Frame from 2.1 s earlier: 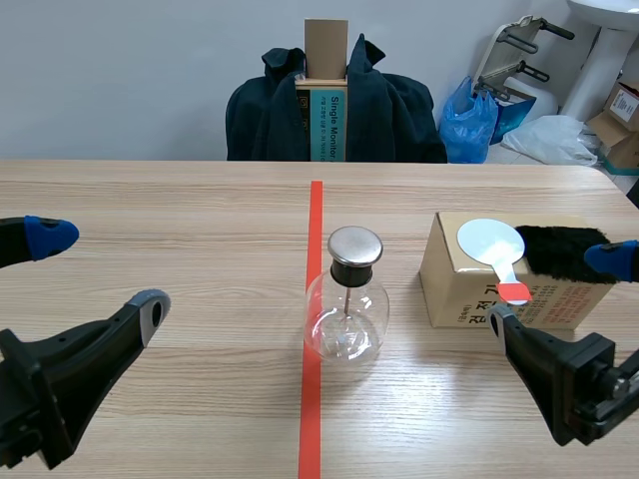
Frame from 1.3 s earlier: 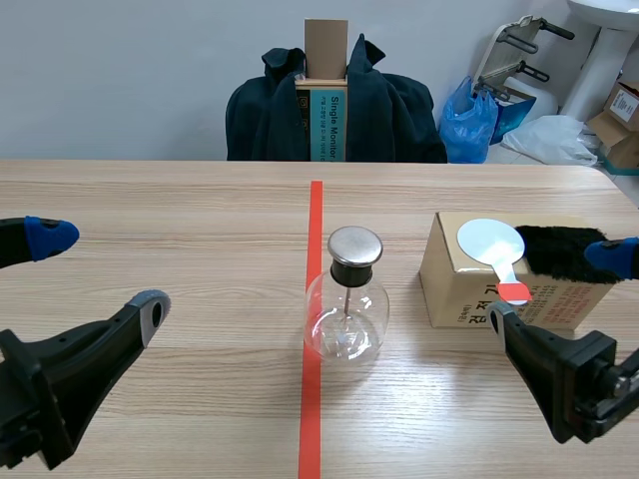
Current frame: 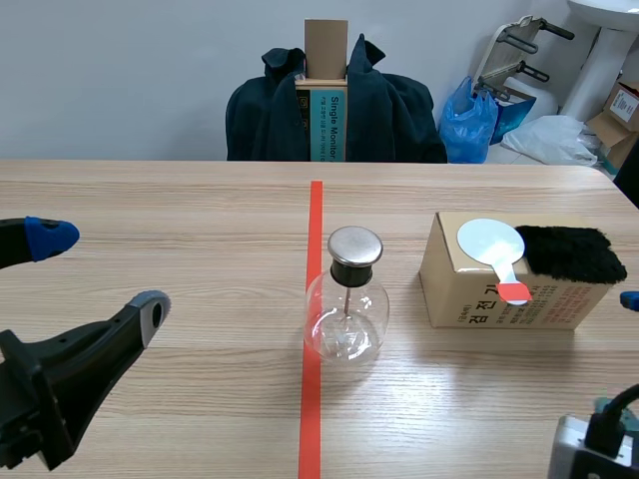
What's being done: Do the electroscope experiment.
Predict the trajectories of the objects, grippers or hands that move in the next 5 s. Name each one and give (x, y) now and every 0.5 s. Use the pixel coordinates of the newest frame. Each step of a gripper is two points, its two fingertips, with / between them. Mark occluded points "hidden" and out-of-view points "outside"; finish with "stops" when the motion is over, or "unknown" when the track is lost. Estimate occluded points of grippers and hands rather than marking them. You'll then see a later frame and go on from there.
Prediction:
white round paddle with red-taped handle: (495, 254) (495, 254) (495, 254) (497, 253) (503, 247) hidden hidden hidden hidden (489, 0) (401, 157)
robot's left gripper: (67, 236)/(150, 291) (67, 237)/(150, 292) (67, 237)/(150, 292) (67, 237)/(150, 292) (67, 237)/(150, 292) (67, 237)/(150, 292) (146, 309)/(146, 309) (221, 311)/(221, 311) (283, 322)/(283, 322) (292, 321)/(292, 321) (291, 321)/(291, 321)
robot's right gripper: (600, 402)/(626, 307) (546, 341)/(574, 268) (498, 326)/(514, 257) (499, 311)/(507, 277) (512, 283)/(512, 282) (611, 193)/(612, 192) outside outside outside (511, 11)/(514, 8) (419, 243)/(420, 241)

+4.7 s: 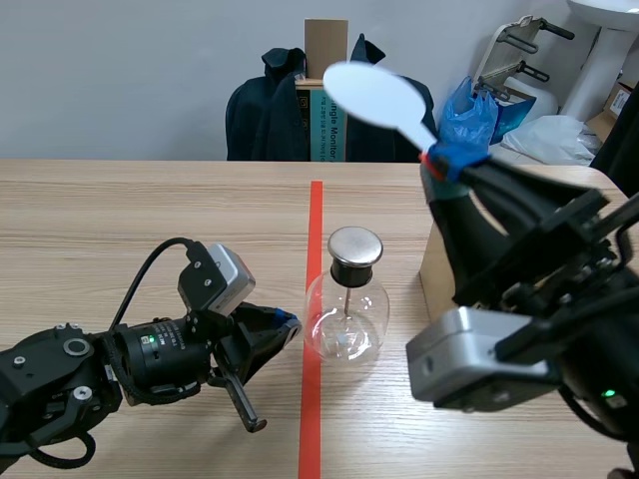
white round paddle with red-taped handle: (389, 110) (409, 189) (444, 201) (442, 212) (405, 223) (376, 229) (405, 223) (434, 216) (410, 226) (372, 241) (399, 230)
robot's right gripper: (433, 163)/(434, 161) (432, 245)/(433, 244) (467, 238)/(467, 237) (465, 248)/(465, 247) (432, 254)/(432, 252) (402, 273)/(402, 271) (399, 277)/(399, 276) (454, 253)/(454, 252) (461, 251)/(461, 250) (409, 280)/(409, 279) (399, 289)/(399, 287)

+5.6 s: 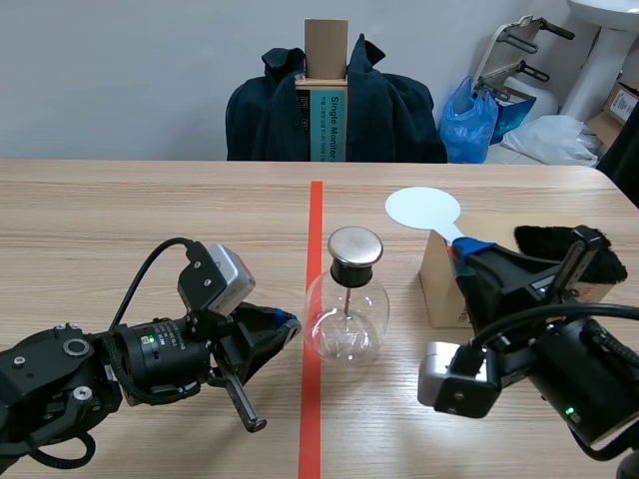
white round paddle with red-taped handle: (431, 218) (509, 198) hidden hidden hidden hidden hidden (610, 212) (589, 261) (574, 266) (580, 266)
robot's left gripper: (291, 321)/(291, 321) (291, 321)/(291, 321) (291, 321)/(291, 321) (266, 327)/(266, 327) (167, 367)/(167, 367) (143, 296)/(187, 394) stops
robot's right gripper: (457, 254)/(457, 252) (511, 237)/(512, 235) outside outside outside outside outside (610, 265)/(611, 264) (604, 301)/(605, 300) (562, 315)/(563, 313) (593, 316)/(594, 315)

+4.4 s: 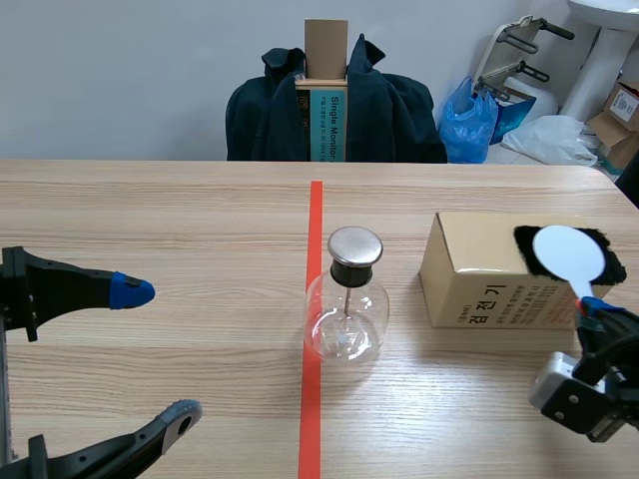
white round paddle with red-taped handle: (573, 266) (579, 266) (585, 266) (562, 265) (563, 266) (592, 266) (572, 260) (557, 255) (567, 209) hidden hidden
robot's left gripper: (143, 294)/(187, 392) (143, 294)/(187, 391) (143, 293)/(187, 390) (142, 293)/(187, 390) (142, 293)/(187, 390) (142, 293)/(187, 390) (142, 293)/(187, 391) (142, 293)/(187, 391) (142, 293)/(187, 391) (144, 301)/(170, 353) (243, 342)/(243, 342)
robot's right gripper: (576, 311)/(577, 310) (564, 318)/(565, 317) (578, 318)/(579, 316) (590, 320)/(591, 319) (567, 314)/(568, 312) (558, 317)/(559, 315) (584, 309)/(585, 307) (573, 302)/(574, 300) (579, 261)/(580, 260) outside outside

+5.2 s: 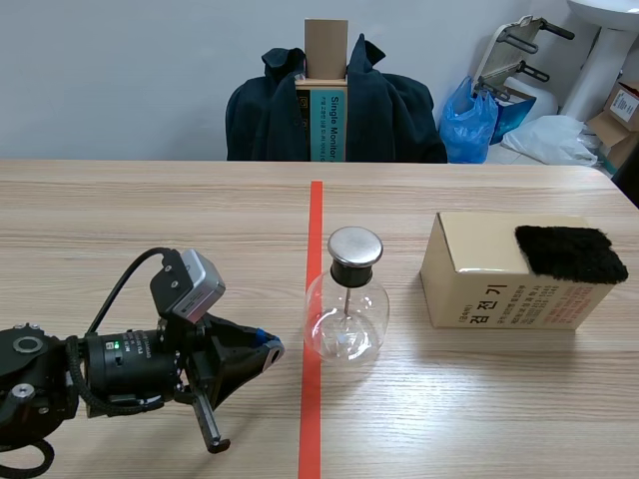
white round paddle with red-taped handle: hidden hidden hidden hidden (405, 177) (401, 196) (377, 206) (348, 221) (342, 228) (367, 226) (414, 221)
robot's left gripper: (274, 344)/(274, 344) (285, 326)/(285, 326) (288, 320)/(288, 320) stops
robot's right gripper: outside outside outside (449, 128)/(450, 126) (430, 196)/(430, 195) (430, 227)/(431, 225) (402, 235)/(402, 233) (380, 256)/(380, 254) (374, 262)/(374, 261) (400, 249)/(401, 247) (444, 240)/(445, 238)

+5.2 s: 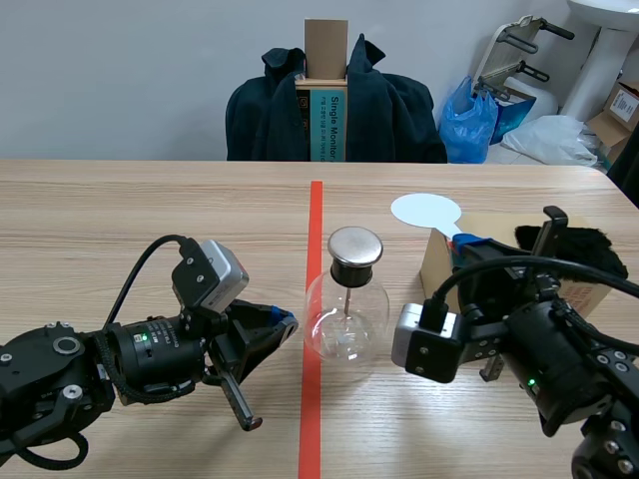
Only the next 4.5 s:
white round paddle with red-taped handle: (433, 219) (394, 216) (343, 237) (344, 236) (399, 216) (443, 212) (412, 218) (380, 225) (371, 229) (370, 229)
robot's right gripper: (455, 247)/(455, 246) (425, 247)/(425, 245) (383, 268)/(383, 266) (381, 269)/(381, 268) (429, 245)/(430, 244) (467, 242)/(467, 241) (443, 252)/(443, 251) (410, 262)/(411, 261) stops

